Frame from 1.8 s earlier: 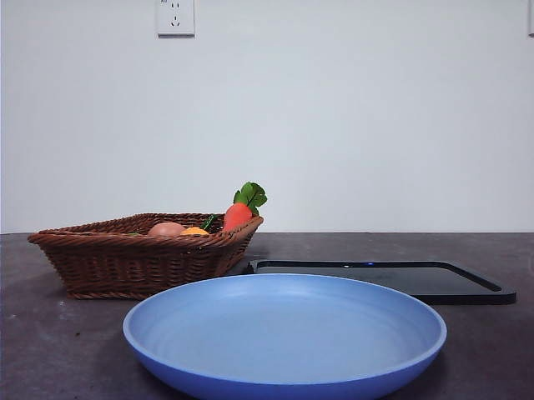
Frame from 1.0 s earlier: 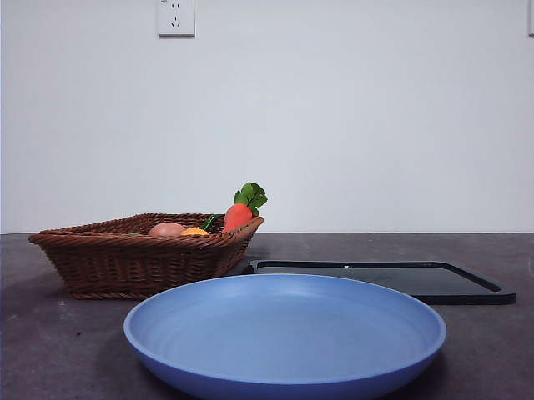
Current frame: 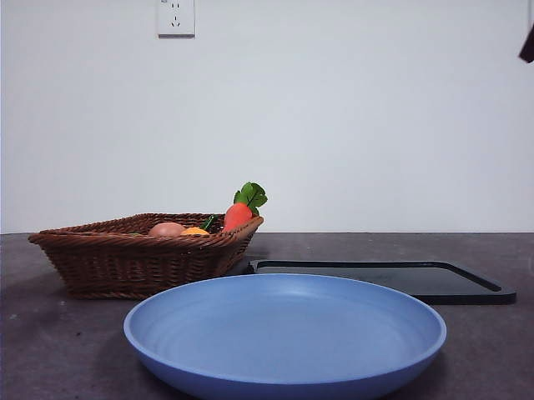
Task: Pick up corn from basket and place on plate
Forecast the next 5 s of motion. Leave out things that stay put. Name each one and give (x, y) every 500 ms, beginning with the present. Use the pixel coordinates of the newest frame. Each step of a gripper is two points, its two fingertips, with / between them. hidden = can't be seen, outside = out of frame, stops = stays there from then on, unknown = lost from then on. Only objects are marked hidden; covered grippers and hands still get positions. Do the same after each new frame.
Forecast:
blue plate: (285, 337) (285, 337) (285, 337) (294, 336) (352, 251) (436, 154) (466, 141) (467, 153) (379, 182) (344, 199) (349, 199)
orange-yellow corn cob: (189, 245) (189, 245) (189, 245) (189, 245) hidden (189, 245) (186, 243) (175, 219) (218, 113) (288, 142) (318, 173)
left gripper: outside outside outside outside (24, 88)/(77, 38) (137, 175)/(190, 149) (155, 245)/(211, 235) (153, 217)/(198, 213) (193, 118)/(239, 104) (259, 144)/(307, 134) (278, 175)/(335, 172)
right gripper: (521, 57)/(527, 62) (427, 173)/(463, 194) (380, 277)/(418, 288) (389, 306)/(408, 309) (441, 208)/(452, 213) (532, 118)/(532, 123) outside outside (426, 188)/(436, 193) (434, 193)/(443, 197) (438, 196)/(447, 200)

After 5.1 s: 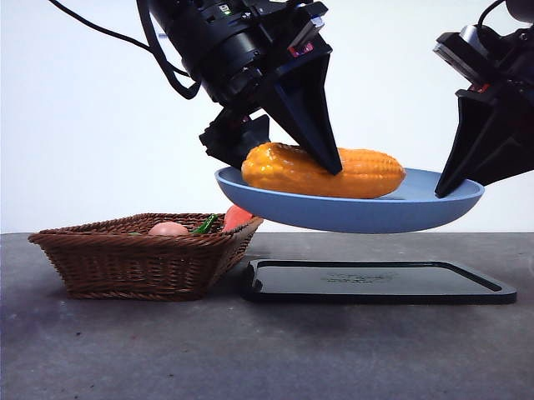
blue plate: (350, 198) (354, 215) (367, 234) (366, 251) (365, 263) stops
orange-yellow corn cob: (322, 172) (343, 195) (377, 223) (373, 245) (370, 255) stops
left gripper: (277, 175)/(338, 173) (296, 125)/(337, 94) (271, 79)/(309, 45) (267, 73)/(304, 37) (265, 70)/(303, 33) (265, 70)/(302, 33) (269, 65)/(292, 43) (274, 58)/(281, 53) (276, 55)/(282, 50) outside outside
right gripper: (439, 196)/(447, 200) (442, 213)/(451, 217) (451, 229)/(458, 234) (442, 247)/(450, 251) (431, 253)/(448, 260) (458, 187)/(487, 200) (456, 86)/(477, 104) (457, 131)/(467, 138) stops

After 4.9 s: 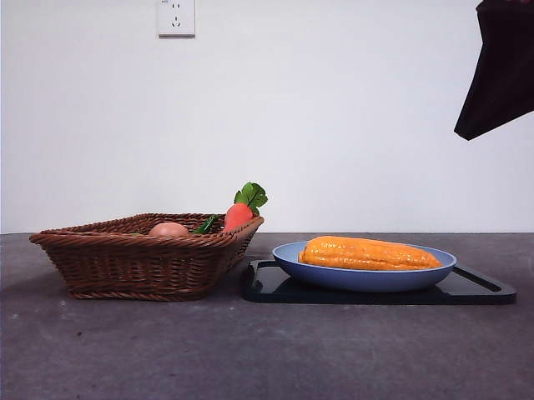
right gripper: (457, 132)/(466, 139) (457, 132)/(466, 139) (457, 132)/(466, 139) (457, 132)/(466, 139) (457, 132)/(466, 139) (466, 126)/(476, 133) (474, 121)/(484, 127) outside outside outside outside

